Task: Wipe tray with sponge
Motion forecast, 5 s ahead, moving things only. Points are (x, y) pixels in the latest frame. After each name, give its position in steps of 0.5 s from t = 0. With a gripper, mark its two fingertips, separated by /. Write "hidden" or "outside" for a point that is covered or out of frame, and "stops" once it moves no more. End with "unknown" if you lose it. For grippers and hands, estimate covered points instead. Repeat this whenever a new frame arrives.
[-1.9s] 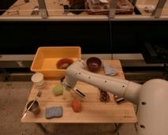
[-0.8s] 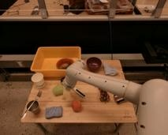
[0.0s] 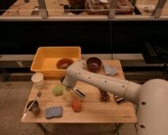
blue sponge: (54, 112) (54, 112) (54, 112) (54, 112) (54, 112) (54, 112) (54, 112) (54, 113) (52, 110) (50, 104) (50, 92)
robot's right gripper: (67, 83)/(65, 98) (67, 83)/(65, 98) (61, 87)/(60, 104) (52, 101)/(53, 122) (54, 107)/(55, 127) (57, 105)/(58, 124) (56, 103)/(56, 122) (56, 105)/(56, 119) (56, 109)/(56, 114) (55, 106)/(54, 112) (52, 92)/(52, 98)

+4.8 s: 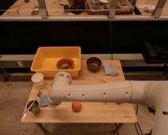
blue sponge: (48, 100) (53, 81) (57, 69) (59, 66) (61, 62) (62, 56) (61, 54) (61, 54) (60, 54) (57, 55) (54, 58)
robot's right gripper: (52, 99)/(52, 105) (56, 81)/(54, 86) (64, 67)/(62, 72) (64, 67)/(62, 72) (66, 65)/(63, 68) (66, 58)/(63, 60) (66, 56)/(63, 59) (66, 56)/(63, 59) (64, 56)/(61, 58) (57, 55)/(53, 55) (56, 57)/(52, 57)

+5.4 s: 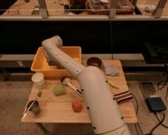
blue sponge: (52, 61) (52, 62) (51, 60) (51, 58) (50, 58) (49, 63) (56, 63) (56, 58) (50, 59) (50, 61) (56, 64)
robot's right gripper: (53, 61)/(49, 62) (53, 61)/(49, 61) (57, 60)/(53, 60) (59, 57)/(55, 56) (50, 57)/(45, 57) (49, 64)/(44, 64) (57, 62)/(53, 63) (55, 58)/(51, 58) (52, 58)/(48, 58) (45, 62)/(41, 63) (53, 65)/(49, 66)

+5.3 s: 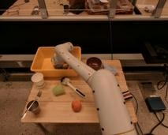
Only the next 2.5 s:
blue sponge: (59, 65) (52, 63) (46, 63) (47, 63) (53, 62) (59, 61)
robot's right gripper: (58, 64)/(54, 65) (54, 62)/(50, 62) (44, 63)/(40, 64) (48, 65)/(44, 66) (58, 63)/(54, 64) (58, 60)/(54, 61)

